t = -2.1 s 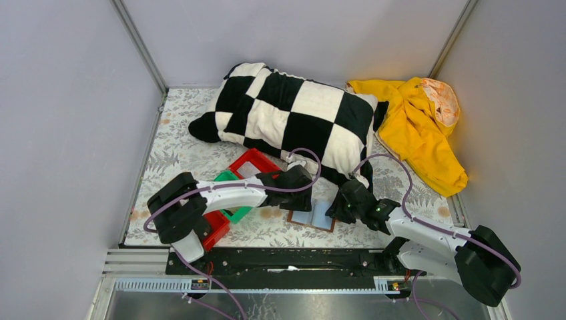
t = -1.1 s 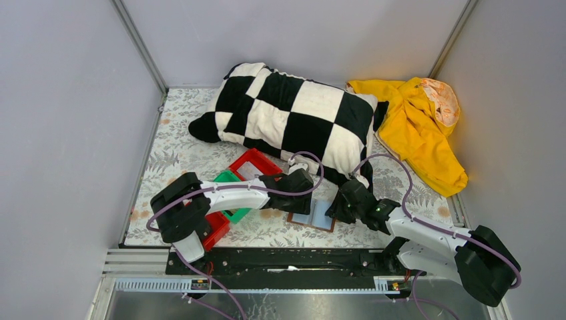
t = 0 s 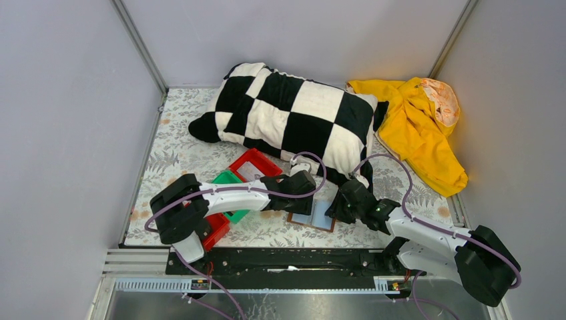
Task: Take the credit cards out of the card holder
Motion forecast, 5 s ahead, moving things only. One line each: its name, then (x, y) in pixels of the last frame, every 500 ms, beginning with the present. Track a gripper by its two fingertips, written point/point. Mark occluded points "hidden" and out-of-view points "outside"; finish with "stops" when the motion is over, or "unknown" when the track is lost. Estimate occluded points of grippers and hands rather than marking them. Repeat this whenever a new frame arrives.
robot's left gripper: (296, 208)/(310, 211) (297, 209)/(311, 211) (298, 209)/(313, 211) (297, 207)/(311, 209) (295, 208)/(309, 210) (296, 210)/(310, 213) (298, 211)/(312, 214) (301, 210)/(313, 212) (310, 208)/(312, 209) (316, 208)/(317, 208) (318, 209)/(321, 210)

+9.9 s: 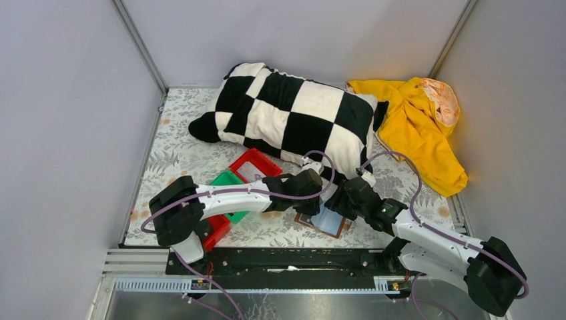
robot's left gripper: (316, 210)/(319, 211) (311, 209)/(324, 212) (308, 208)/(320, 210) (306, 213)/(319, 216) (310, 207)/(319, 209) (306, 216)/(312, 217) (303, 219)/(308, 219) (306, 211)/(311, 212) stops
robot's right gripper: (324, 203)/(335, 207) (326, 206)/(337, 211) (333, 211)/(344, 216) (340, 209)/(353, 213) (327, 206)/(330, 207) (330, 219)/(332, 220) (330, 213)/(333, 213) (326, 211)/(329, 212) (323, 214)/(326, 216) stops

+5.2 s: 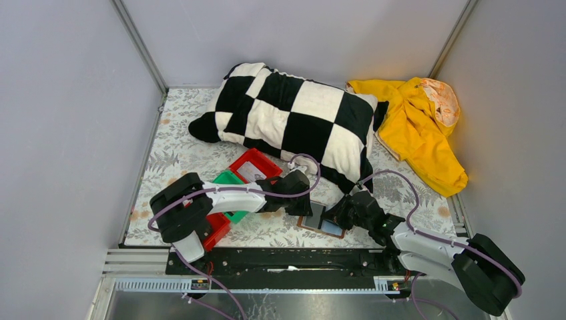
black credit card: (316, 217) (319, 217) (323, 217) (329, 217) (329, 211) (321, 206) (313, 201) (305, 196) (267, 185) (230, 180) (210, 208)
robot's left gripper: (309, 215)/(312, 215) (309, 214)/(312, 214) (309, 214)/(312, 214) (308, 214)/(311, 214) (301, 206)/(309, 207) (291, 195)/(304, 195) (298, 200)/(305, 198) (302, 198)/(304, 197) (292, 191)/(292, 191) (233, 183)/(233, 183) (205, 201)/(205, 201)
robot's right gripper: (321, 215)/(323, 216) (324, 217)/(324, 217) (328, 218)/(328, 218) (335, 215)/(335, 215) (335, 209)/(335, 209) (319, 200)/(319, 200) (315, 198)/(315, 198) (313, 197)/(313, 197) (310, 196)/(317, 199) (313, 195)/(325, 200) (315, 200)/(329, 204)

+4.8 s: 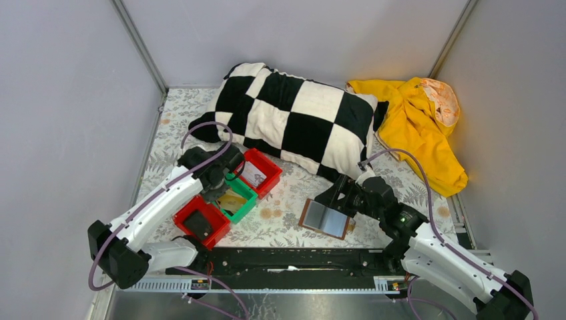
black credit card: (215, 200) (201, 225) (201, 225) (200, 224) (200, 224) (200, 224) (200, 224) (200, 224) (200, 224) (200, 224) hidden
robot's left gripper: (213, 198)/(213, 198) (193, 215)/(193, 215) (195, 221)/(195, 221) (192, 214)/(205, 207) (264, 191)/(277, 188) (303, 213)/(314, 213) (304, 216)/(314, 216) (308, 216)/(310, 216) (311, 214)/(311, 214) (315, 211)/(315, 211) (328, 222)/(332, 223)
robot's right gripper: (315, 199)/(328, 203) (313, 200)/(329, 204) (313, 199)/(330, 202) (313, 197)/(330, 199) (321, 203)/(336, 209) (323, 213)/(326, 215) (323, 213)/(324, 214) (323, 213)/(323, 213) (324, 212)/(326, 214) (337, 214)/(341, 217) (335, 214)/(338, 216)

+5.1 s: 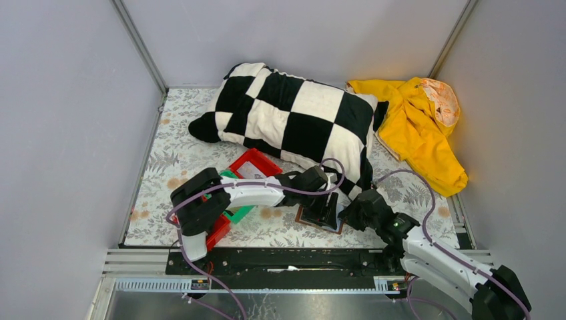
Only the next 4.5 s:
black credit card with chip: (330, 215) (329, 217) (328, 218) (327, 216) (325, 215) (322, 212) (309, 209) (266, 215) (222, 221) (203, 226)
robot's left gripper: (323, 225)/(337, 228) (319, 207)/(331, 210) (313, 213)/(326, 213) (313, 214)/(325, 214) (316, 216)/(324, 216) (321, 217)/(321, 217) (310, 207)/(310, 207) (270, 187)/(270, 187) (219, 202)/(219, 202) (209, 215)/(209, 215)

